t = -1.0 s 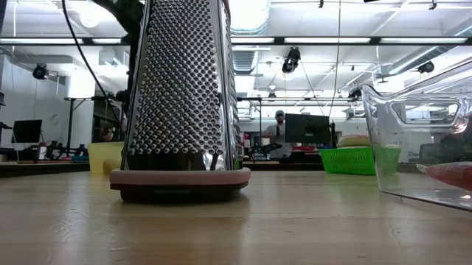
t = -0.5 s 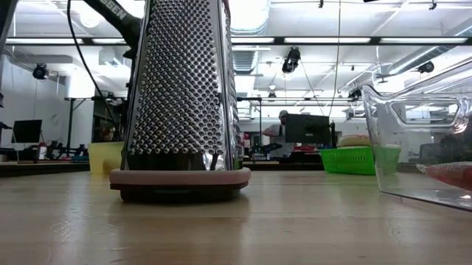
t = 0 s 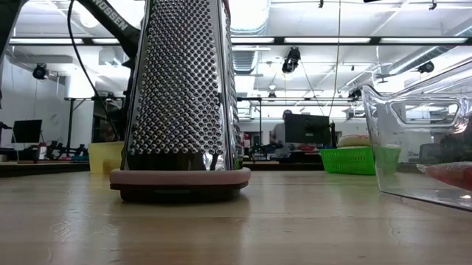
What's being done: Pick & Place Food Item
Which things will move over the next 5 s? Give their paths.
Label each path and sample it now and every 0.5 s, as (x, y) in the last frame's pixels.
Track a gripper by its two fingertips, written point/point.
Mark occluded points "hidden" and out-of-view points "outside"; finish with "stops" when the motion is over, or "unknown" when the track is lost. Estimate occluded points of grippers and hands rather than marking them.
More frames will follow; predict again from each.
robot's left gripper: (128, 153)/(133, 154) (126, 155)/(130, 156) (118, 161)/(122, 162) (117, 160)/(123, 162) (126, 149)/(133, 153) (139, 115)/(153, 113) (164, 11)/outside outside outside outside (79, 26)/outside

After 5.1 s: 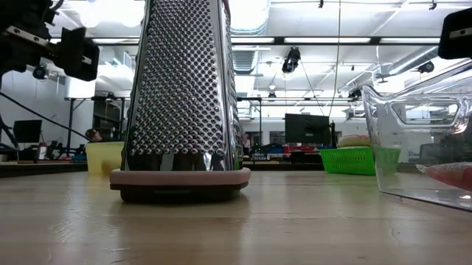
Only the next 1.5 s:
robot's left gripper: (82, 27)/outside (105, 42)/(65, 23) (123, 52)/(97, 37) (124, 56)/(99, 42)
robot's right gripper: outside (467, 15)/(432, 27) (405, 43)/(390, 50) (386, 53)/(376, 58)

